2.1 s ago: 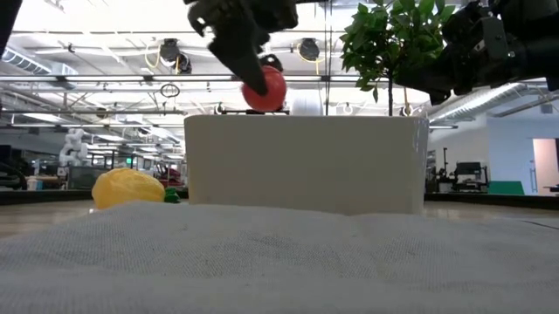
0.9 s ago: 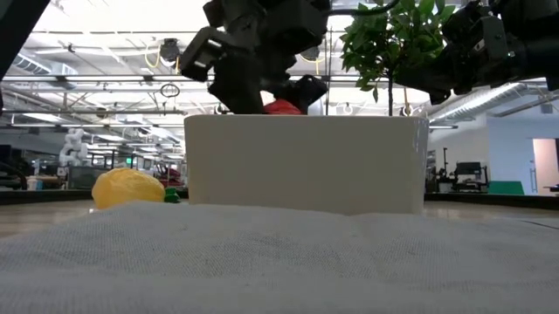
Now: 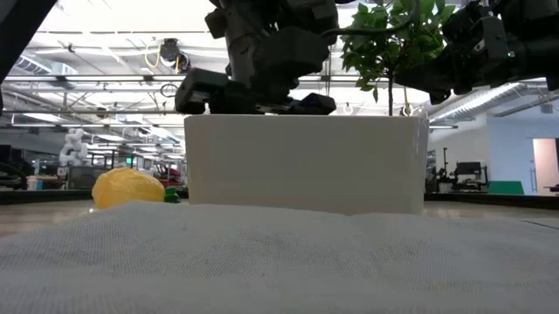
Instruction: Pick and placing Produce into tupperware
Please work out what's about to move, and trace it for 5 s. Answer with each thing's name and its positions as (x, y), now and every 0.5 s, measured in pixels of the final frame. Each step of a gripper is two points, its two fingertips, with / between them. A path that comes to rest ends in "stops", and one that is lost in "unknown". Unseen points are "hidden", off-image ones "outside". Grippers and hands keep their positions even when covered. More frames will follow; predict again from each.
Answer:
robot's left gripper: (301, 176)/(260, 179) (306, 196)/(264, 201) (307, 197)/(264, 203) (309, 192)/(267, 199) (311, 139)/(276, 141) (286, 124)/(263, 122) (263, 120)/(262, 120) (253, 51)/(253, 51) (222, 22)/(222, 22) (187, 37)/(187, 37) (161, 50)/(161, 50)
robot's right gripper: (393, 81)/(393, 81) (392, 83)/(392, 83) (392, 84)/(392, 84) (391, 83)/(391, 83) (391, 84)/(391, 84) (392, 83)/(392, 83) (392, 83)/(392, 83) (392, 77)/(392, 77) (396, 61)/(396, 61) (398, 58)/(398, 58) (399, 62)/(399, 62)

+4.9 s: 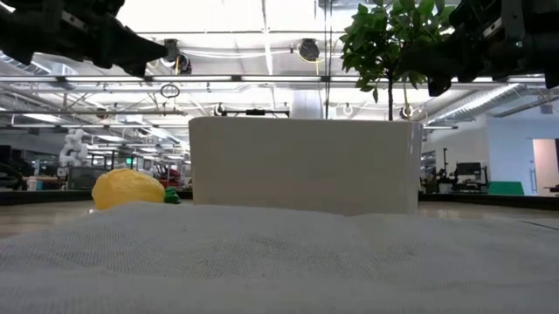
robot's left gripper: (168, 51)/(168, 51) (160, 55)/(160, 55) (161, 61)/(160, 60) (163, 81)/(163, 81) (165, 83)/(165, 83) (158, 92)/(158, 92) (153, 61)/(153, 61) (125, 125)/(125, 117) (129, 152)/(137, 113) (129, 165)/(139, 129) (126, 190)/(140, 159)

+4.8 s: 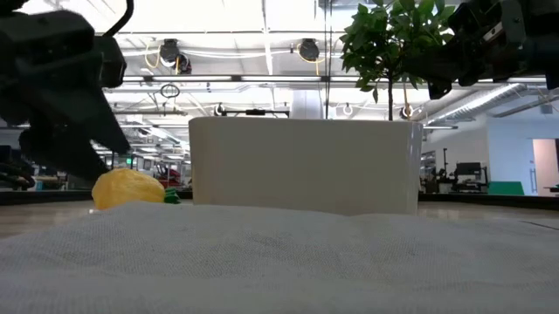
yellow toy pineapple: (134, 190) (134, 190) (134, 190) (134, 190) (139, 173) (148, 145) (156, 105) (159, 31) (162, 32) (222, 47) (282, 61)
robot's left gripper: (119, 185)/(131, 152) (129, 210)/(147, 184) (136, 216)/(153, 195) (138, 216)/(152, 197) (137, 216)/(146, 204) (137, 205)/(139, 195) (169, 117)/(167, 98) (168, 49)/(161, 32) (166, 43)/(161, 28) (216, 51)/(215, 33) (278, 68)/(280, 51)

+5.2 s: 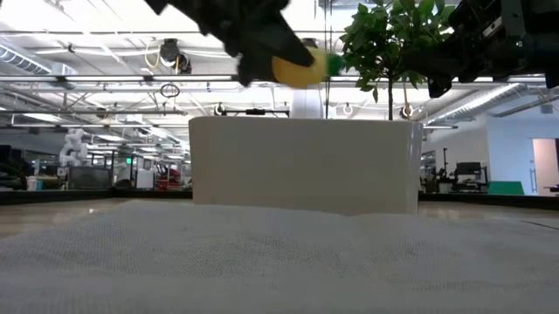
yellow toy pineapple: (306, 66) (316, 101) (330, 114) (328, 131) (325, 137) (325, 138) (328, 132) hidden hidden hidden hidden
robot's left gripper: (308, 80)/(312, 63) (327, 132)/(332, 119) (324, 121)/(324, 106) (333, 159)/(330, 149) (336, 159)/(330, 151) (334, 162)/(328, 150) (335, 159)/(325, 143) (337, 160)/(324, 140) (336, 126)/(322, 106) (305, 49)/(304, 48) (250, 6)/(250, 6)

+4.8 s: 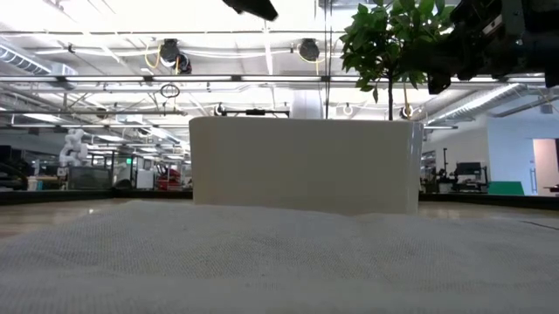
robot's left gripper: (276, 20)/(276, 19) (223, 13)/(223, 13) (190, 56)/(190, 56) (157, 65)/(157, 65) (143, 62)/(143, 62) (133, 72)/(133, 72) (132, 74)/(132, 74) (133, 74)/(133, 74) (131, 84)/(131, 84) stops
robot's right gripper: (398, 59)/(398, 59) (401, 53)/(401, 53) (404, 63)/(404, 63) (411, 70)/(411, 70) (413, 75)/(413, 75) (419, 67)/(419, 67) (417, 71)/(417, 71) (417, 72)/(417, 72) (416, 77)/(416, 77) stops

